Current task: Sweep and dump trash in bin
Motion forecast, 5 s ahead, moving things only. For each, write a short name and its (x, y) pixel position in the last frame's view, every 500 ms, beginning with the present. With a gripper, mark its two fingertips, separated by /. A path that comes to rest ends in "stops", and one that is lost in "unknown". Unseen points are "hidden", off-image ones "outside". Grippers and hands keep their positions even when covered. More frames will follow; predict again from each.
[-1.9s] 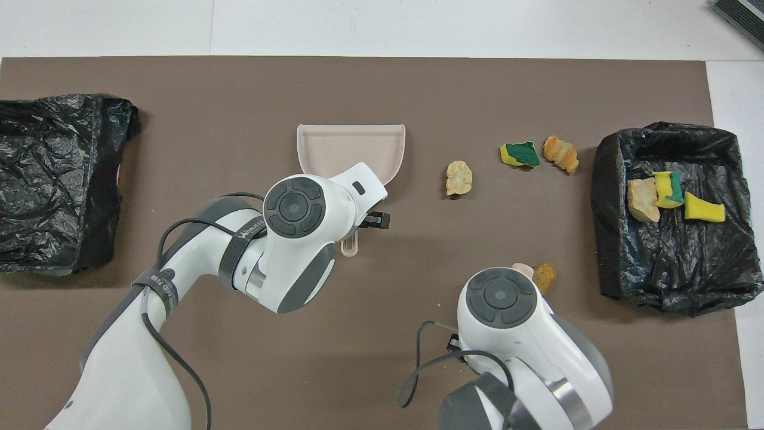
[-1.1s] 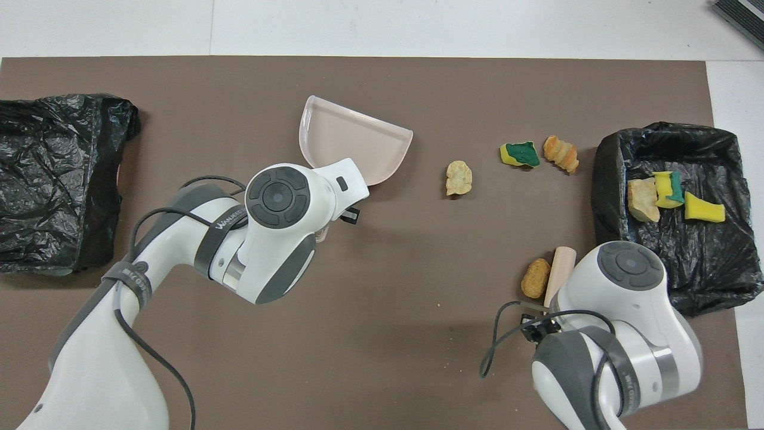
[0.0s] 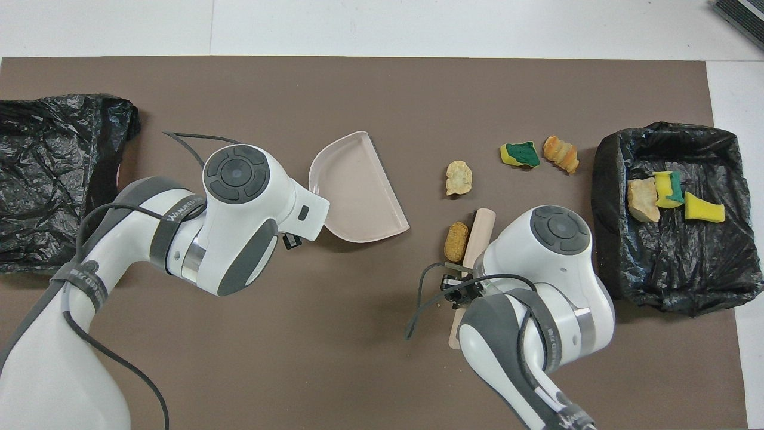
beige dustpan: (338, 192) (330, 210) (328, 223) (331, 229) stops
beige hand brush: (470, 278) (442, 263) (419, 261) (426, 264) (495, 250) (575, 226) (584, 211) (584, 208) (555, 218) (494, 235) (501, 229)
brown nugget: (456, 241) (428, 230) (400, 223) (389, 222) (398, 221) stops
pale bread piece: (458, 178) (457, 178) (455, 178) (455, 178) (455, 178) (455, 178) (455, 178) (455, 178) (455, 178) (446, 180) (440, 181)
orange striped croissant piece: (561, 153) (561, 153) (561, 153) (561, 153) (561, 153) (561, 153) (561, 153) (560, 153) (542, 156) (480, 174) (468, 181)
green and yellow sponge piece: (519, 154) (519, 154) (519, 154) (519, 154) (519, 154) (519, 154) (519, 154) (519, 154) (516, 154) (460, 154) (446, 153)
robot's left gripper: (291, 225)/(286, 211) (278, 243)/(274, 228) (281, 253)/(278, 238) stops
robot's right gripper: (468, 307)/(456, 303) (441, 287)/(429, 285) (413, 294)/(401, 295) (477, 290)/(464, 291) (562, 274)/(548, 276) (597, 248)/(583, 249) (593, 234)/(580, 233) (589, 231)/(576, 231) (544, 246)/(531, 246) (501, 260)/(489, 261) (526, 249)/(513, 253)

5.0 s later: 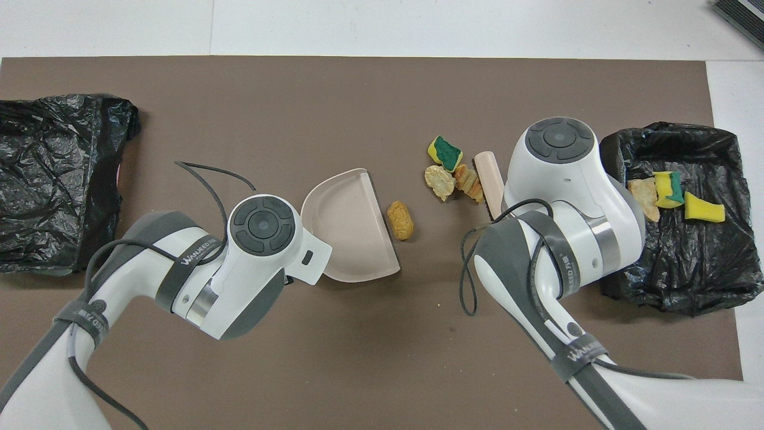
beige dustpan: (328, 229) (327, 227) (327, 226) (327, 226) (326, 225) (326, 225) (322, 229) (311, 236) (297, 233) (204, 211) (77, 201)
beige hand brush: (503, 228) (532, 201) (512, 193) (475, 206) (434, 237) (405, 262) (434, 265) (468, 269) (462, 275) (383, 325) (346, 333)
brown nugget: (400, 220) (400, 220) (400, 220) (398, 222) (380, 246) (348, 257) (337, 262) (321, 267) (306, 263) (208, 246) (91, 240)
pale bread piece: (439, 182) (439, 182) (437, 182) (409, 190) (368, 215) (340, 227) (335, 233) (324, 238) (313, 235) (219, 213) (97, 204)
orange striped croissant piece: (468, 182) (470, 183) (468, 183) (438, 194) (399, 223) (367, 243) (364, 253) (351, 263) (338, 262) (245, 242) (130, 231)
green and yellow sponge piece: (445, 153) (445, 153) (444, 153) (417, 161) (378, 191) (351, 210) (354, 217) (349, 225) (338, 224) (247, 202) (124, 187)
robot's left gripper: (279, 257)/(274, 243) (279, 258)/(274, 243) (279, 258)/(274, 243) (279, 258)/(274, 243) (279, 258)/(273, 243) (279, 258)/(273, 244) (277, 257)/(272, 242) (261, 251)/(260, 235) (214, 226)/(214, 210) (114, 222)/(114, 204) outside
robot's right gripper: (528, 248)/(516, 252) (551, 217)/(540, 224) (527, 208)/(517, 214) (488, 222)/(478, 228) (454, 255)/(445, 261) (414, 289)/(403, 294) (446, 294)/(434, 299) (499, 299)/(486, 303) (453, 329)/(440, 331) (383, 363)/(370, 363) (352, 363)/(340, 363)

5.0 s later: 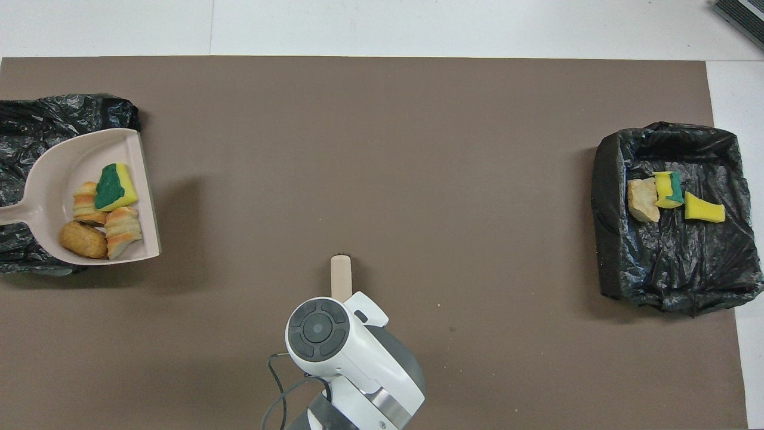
beige dustpan: (69, 201) (7, 194) (0, 190) (0, 181) hidden (0, 154) (56, 142) (126, 135) (273, 138) (307, 147) (315, 152)
brown nugget: (84, 240) (13, 235) hidden hidden (30, 217) (30, 215) (30, 214) (30, 214) hidden (30, 214) (30, 214)
pale bread piece: (90, 203) (17, 197) hidden hidden (44, 173) (44, 173) (44, 173) (44, 173) hidden (44, 173) (44, 173)
orange striped croissant piece: (123, 231) (42, 224) (3, 214) (3, 206) (47, 208) (62, 209) (62, 209) (62, 209) hidden (62, 209) (62, 209)
green and yellow sponge piece: (116, 186) (37, 180) (4, 174) (5, 167) (16, 165) hidden hidden (20, 165) stops
robot's left gripper: outside outside outside outside outside outside outside (155, 180)/(142, 168) (257, 187)/(242, 183) (311, 195)/(294, 194) (323, 197)/(307, 197)
robot's right gripper: (352, 363)/(340, 363) (352, 370)/(338, 371) (374, 355)/(328, 356) (423, 323)/(368, 327) (504, 241)/(447, 250) (613, 194)/(555, 212) (698, 195)/(636, 205) (720, 210)/(656, 214) stops

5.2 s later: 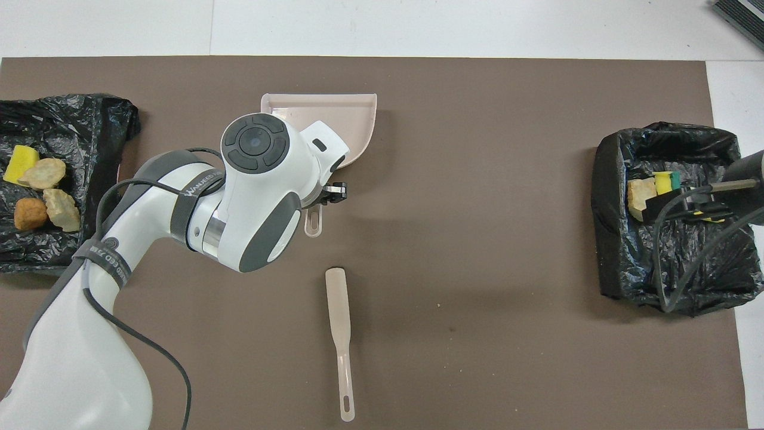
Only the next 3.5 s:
beige dustpan: (318, 154) (320, 158) (328, 168) (334, 176) stops
robot's left gripper: (324, 198)/(308, 198) (328, 203)/(312, 203) (341, 216)/(325, 216) (345, 205)/(300, 207) (266, 183)/(213, 182) (135, 194)/(67, 185) (78, 199)/(7, 189) (76, 203)/(5, 192)

